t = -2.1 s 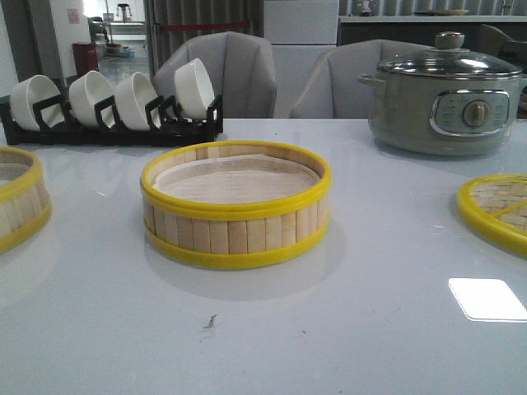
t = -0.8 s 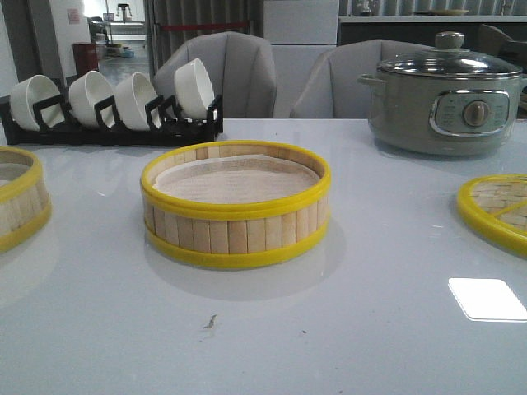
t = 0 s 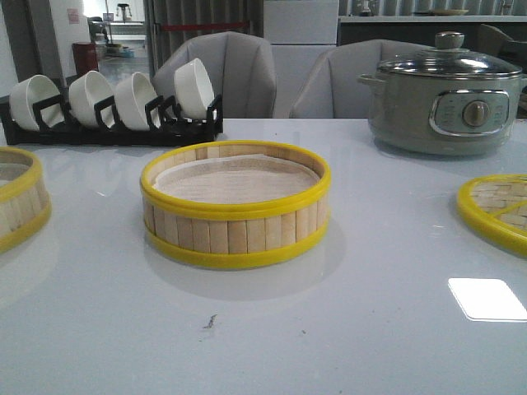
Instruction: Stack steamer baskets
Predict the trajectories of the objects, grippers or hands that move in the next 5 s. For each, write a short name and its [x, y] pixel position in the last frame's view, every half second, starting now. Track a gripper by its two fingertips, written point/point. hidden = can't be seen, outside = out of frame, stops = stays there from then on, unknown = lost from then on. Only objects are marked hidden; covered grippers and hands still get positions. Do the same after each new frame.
robot's left gripper: outside outside outside outside outside outside outside outside outside outside outside/[40, 155]

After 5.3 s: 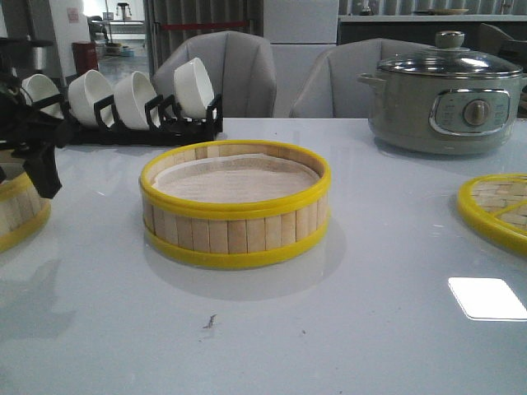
bamboo steamer basket with yellow rims: [21, 198] [23, 198] [37, 153] [140, 130] [216, 142] [225, 149] [229, 149] [232, 152] stops
robot's left gripper: [16, 199]/[56, 204] [35, 226]/[57, 229] [60, 160]/[72, 160] [231, 112]/[243, 113] [320, 164]/[333, 167] [323, 171]/[335, 174] [327, 165]/[339, 169] [328, 171]/[340, 175] [326, 147]/[359, 155] [310, 74]/[323, 77] outside

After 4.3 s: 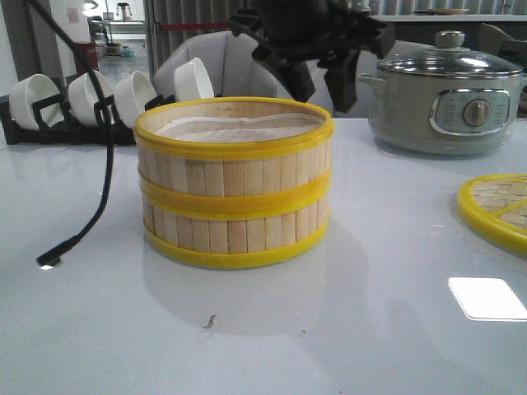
robot's left gripper: [317, 117]/[348, 126] outside outside outside outside outside stops

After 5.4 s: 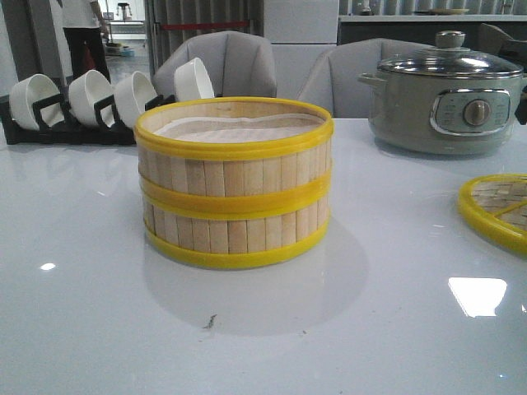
woven steamer lid with yellow rim: [499, 212] [499, 212] [499, 212] [497, 212] [475, 120] [303, 47] [235, 112] [234, 119] stops
robot's right gripper: outside outside outside outside [506, 78]/[525, 79] outside [237, 61]/[256, 60] [235, 68]/[254, 67] [234, 67]/[253, 66] [223, 63]/[257, 62] outside

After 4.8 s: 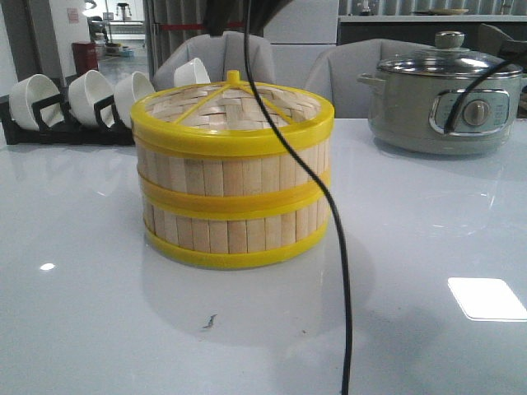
robot's right gripper: [233, 7]/[266, 5] outside outside outside stops

